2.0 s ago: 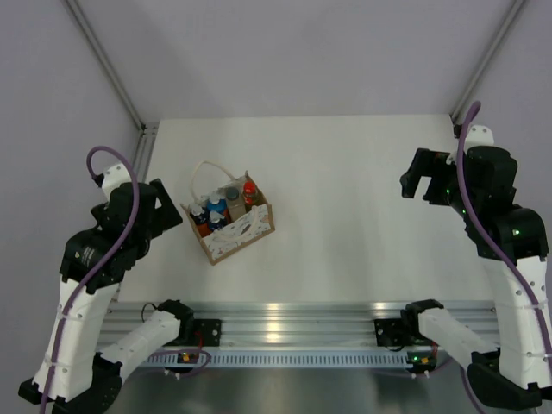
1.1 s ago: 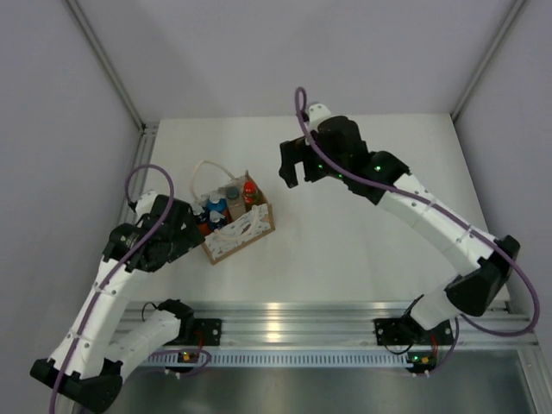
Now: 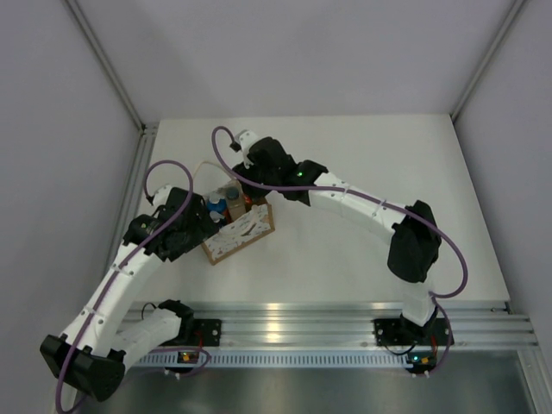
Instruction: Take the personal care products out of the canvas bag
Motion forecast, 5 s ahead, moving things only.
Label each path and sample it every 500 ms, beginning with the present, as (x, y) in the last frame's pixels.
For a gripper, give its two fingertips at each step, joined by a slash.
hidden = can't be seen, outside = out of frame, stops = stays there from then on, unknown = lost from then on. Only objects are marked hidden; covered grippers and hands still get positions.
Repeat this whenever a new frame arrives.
yellow bottle with red cap: (253, 208) (253, 208) (253, 208) (253, 207) (253, 196) (264, 174) (306, 170) (328, 187) (322, 186) stops
robot's right gripper: (244, 190)/(254, 182) (244, 191)/(251, 185) (244, 190)/(250, 185) (245, 188)/(250, 184) (245, 173)/(251, 168) (258, 142)/(265, 137) (301, 143)/(309, 140) (327, 160)/(333, 158) (318, 160)/(335, 155) (296, 144)/(318, 135) (228, 175)/(247, 165)

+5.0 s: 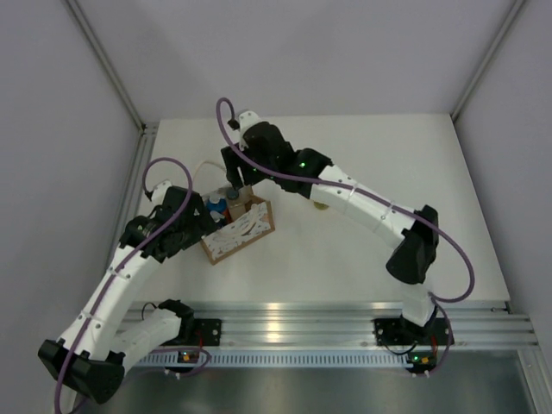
clear square bottle with dark cap: (236, 208) (236, 208) (236, 208) (236, 208) hidden hidden (245, 198) (246, 188) (251, 164) (352, 111) (383, 158)
robot's right gripper: (228, 178)/(246, 168) (229, 203)/(247, 193) (227, 207)/(244, 197) (231, 205)/(246, 195) (234, 211)/(244, 204) (234, 209)/(244, 202) (238, 205)/(248, 197) (238, 190)/(248, 182) (246, 163)/(257, 154) (345, 105)/(361, 101) (379, 148)/(392, 148)

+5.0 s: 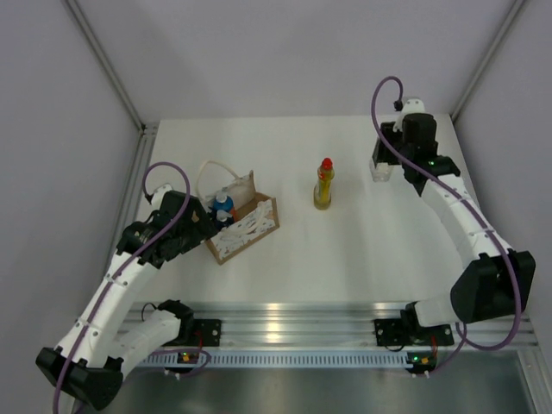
clear square bottle with dark cap: (383, 158) (367, 169) (364, 177) (362, 182) stops
robot's left gripper: (183, 246)/(212, 229) (183, 246)/(212, 229) (184, 246)/(212, 229) (183, 246)/(212, 229) (184, 246)/(212, 229) (183, 245)/(210, 227) (164, 249)/(190, 227) (159, 252)/(185, 229) stops
robot's right gripper: (379, 148)/(392, 148) (362, 160)/(374, 159) (358, 171)/(368, 168) (356, 177)/(368, 174) (357, 162)/(377, 157) (288, 144)/(305, 132) (216, 209)/(225, 196) (215, 219)/(221, 210) stops

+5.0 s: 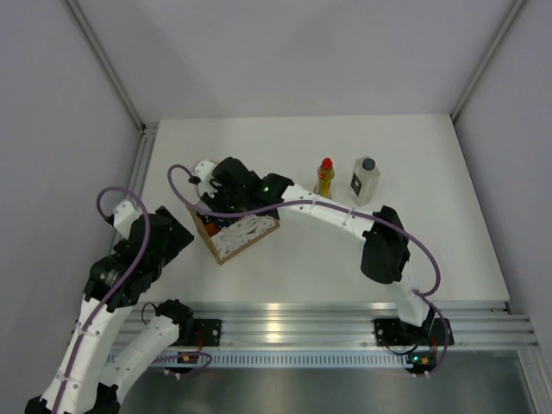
orange pump bottle with navy top: (227, 229) (227, 229) (227, 229) (230, 226) (234, 212) (260, 191) (300, 180) (339, 209) (347, 216) stops
robot's left gripper: (160, 252)/(186, 230) (160, 252)/(186, 230) (160, 252)/(186, 230) (162, 252)/(188, 230) (169, 255)/(196, 234) (170, 255)/(197, 234) (173, 255)/(200, 234) (177, 253)/(204, 234) (185, 248)/(212, 229) (191, 252)/(212, 233) (201, 244)/(208, 237)
robot's right gripper: (217, 216)/(220, 212) (217, 217)/(220, 212) (219, 216)/(221, 213) (225, 212)/(227, 209) (228, 197)/(230, 193) (244, 166)/(247, 163) (301, 151)/(305, 149) (344, 196)/(348, 195) (347, 197)/(355, 195) (337, 180)/(355, 176) (263, 165)/(277, 156)

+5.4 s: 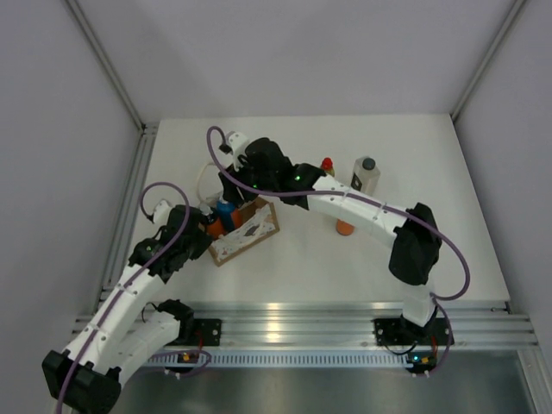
blue and orange pump bottle: (229, 215) (229, 216) (229, 216) (229, 216) (229, 216) (229, 216) (229, 216) (230, 215) (230, 215) (231, 214) (235, 204)
robot's right gripper: (223, 198)/(236, 186) (219, 204)/(229, 191) (219, 204)/(226, 192) (219, 203)/(224, 195) (220, 204)/(224, 198) (219, 205)/(224, 197) (219, 202)/(224, 194) (220, 200)/(223, 194) (220, 199)/(222, 196) (222, 197)/(225, 194) (225, 188)/(228, 184)

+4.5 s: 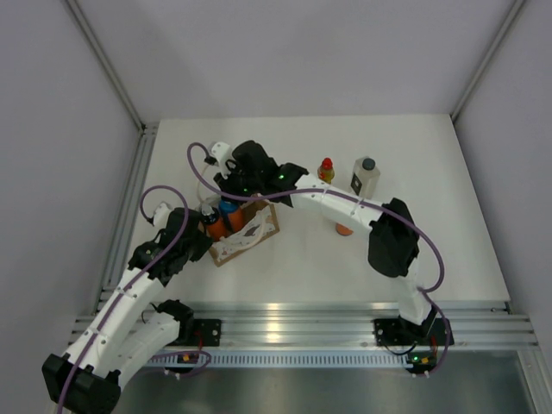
blue and orange pump bottle: (231, 214) (235, 204) (243, 190) (276, 187) (309, 190) (311, 205) (306, 204) (306, 205) hidden hidden (306, 205)
robot's right gripper: (222, 197)/(225, 194) (225, 188)/(228, 184) (234, 169)/(237, 166) (269, 148)/(273, 145) (308, 172)/(312, 170) (308, 182)/(312, 180) (304, 180)/(308, 179) (303, 187)/(308, 184) (286, 174)/(298, 167) (225, 199)/(234, 189) (199, 204)/(209, 195)

